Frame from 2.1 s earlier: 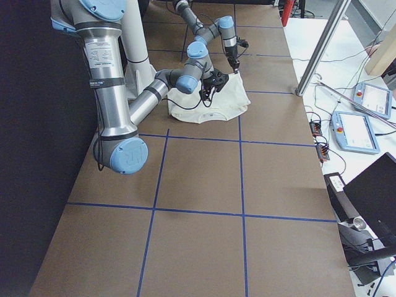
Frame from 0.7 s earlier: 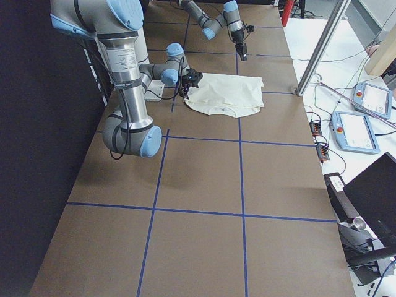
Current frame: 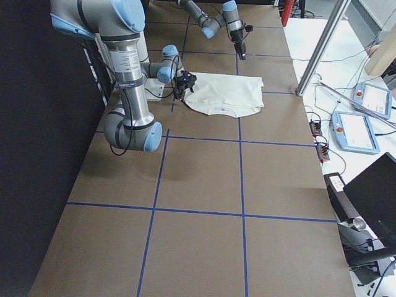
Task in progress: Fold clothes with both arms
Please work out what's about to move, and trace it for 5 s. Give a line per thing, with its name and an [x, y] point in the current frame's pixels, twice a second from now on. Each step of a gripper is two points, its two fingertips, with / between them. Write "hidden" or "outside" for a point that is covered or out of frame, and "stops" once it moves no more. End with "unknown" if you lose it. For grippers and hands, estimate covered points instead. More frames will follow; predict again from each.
robot's left gripper: [243, 60]/[245, 60] [242, 60]/[245, 60] [242, 60]/[245, 60] [242, 60]/[245, 60] [242, 60]/[244, 61] [236, 58]/[239, 58] [208, 64]/[211, 64] [193, 72]/[196, 73] [187, 72]/[190, 74] [185, 74]/[187, 75] [185, 73]/[185, 73]
robot's right gripper: [192, 93]/[183, 102] [192, 95]/[183, 103] [192, 96]/[184, 103] [191, 98]/[185, 104] [188, 101]/[188, 101] [185, 94]/[185, 94] stops

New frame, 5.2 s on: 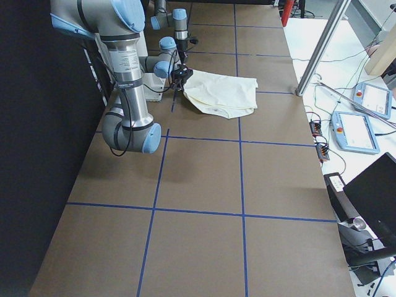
cream shirt: [221, 93] [211, 92] [215, 94] [217, 95] [219, 97] stops
robot's left gripper: [183, 68]/[184, 68] [179, 56]/[179, 56] [198, 50]/[198, 50] [213, 57]/[213, 57] [226, 66]/[226, 66] [235, 73]/[235, 73] [239, 68]/[241, 68] [234, 65]/[234, 65] [226, 67]/[226, 67] [222, 71]/[222, 71] [215, 77]/[215, 77]
robot's right gripper: [183, 91]/[182, 91] [177, 81]/[176, 82] [195, 81]/[195, 82] [214, 90]/[214, 90] [223, 97]/[223, 97] [229, 105]/[229, 105] [232, 106]/[231, 107] [234, 100]/[229, 106] [238, 93]/[229, 103] stops

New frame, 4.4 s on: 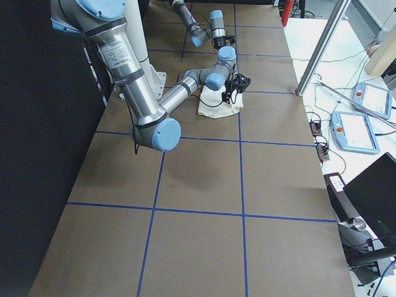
robot's left gripper: [224, 69]/[224, 69] [215, 77]/[215, 77] [214, 78]/[214, 78] [215, 76]/[215, 76] [220, 67]/[220, 67] [224, 49]/[224, 49] [229, 21]/[229, 21] outside outside outside outside
robot's right gripper: [238, 93]/[229, 103] [238, 92]/[229, 103] [238, 93]/[229, 104] [239, 93]/[230, 104] [240, 94]/[231, 105] [238, 103]/[230, 115] [242, 129]/[237, 144] [234, 156]/[235, 175] [224, 164]/[226, 184] [223, 164]/[225, 185] [217, 173]/[217, 194]

